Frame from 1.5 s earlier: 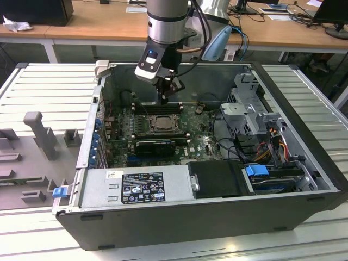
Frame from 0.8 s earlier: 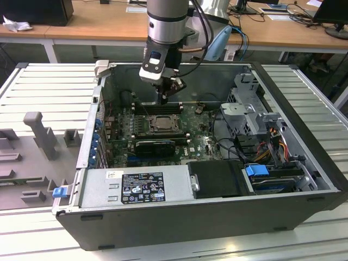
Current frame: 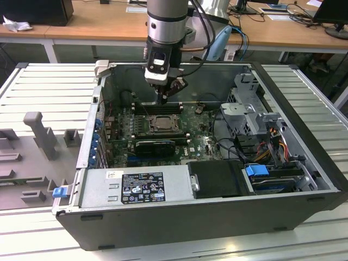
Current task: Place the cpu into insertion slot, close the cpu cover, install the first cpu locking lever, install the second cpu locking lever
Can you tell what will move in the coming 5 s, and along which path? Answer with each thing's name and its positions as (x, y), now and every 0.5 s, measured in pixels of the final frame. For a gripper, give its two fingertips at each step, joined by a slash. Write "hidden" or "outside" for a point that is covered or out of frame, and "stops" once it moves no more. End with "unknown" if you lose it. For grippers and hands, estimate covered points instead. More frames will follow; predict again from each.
gripper: (162, 104)/(162, 104) (162, 104)/(162, 104) (162, 104)/(161, 104) (161, 104)/(161, 104) (159, 104)/(159, 104) (159, 105)/(159, 105) (159, 105)/(158, 105) (157, 105)/(157, 105) stops

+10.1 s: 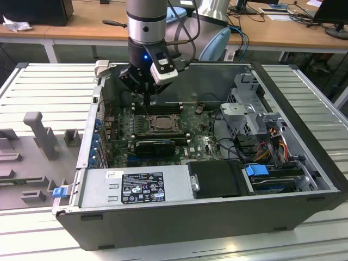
gripper: (147, 105)/(147, 105) (147, 105)/(147, 105) (147, 105)/(147, 105) (145, 107)/(145, 107) (140, 107)/(140, 107) (137, 108)/(137, 108) (136, 108)/(136, 108) (135, 105)/(135, 105) stops

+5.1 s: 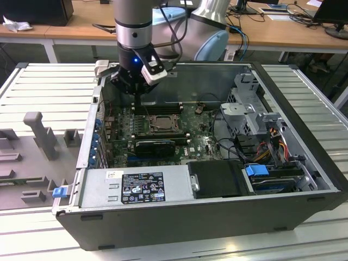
metal cpu locking lever: (146, 108) (147, 107) (152, 108) (160, 110) (160, 110) (160, 110) (161, 111) (162, 111) stops
gripper: (138, 105)/(138, 105) (141, 105)/(141, 105) (146, 105)/(146, 105) (154, 104)/(154, 104) (156, 104)/(156, 104) (159, 106)/(159, 106) (164, 108)/(164, 108) (165, 108)/(165, 108) (166, 110)/(165, 110) stops

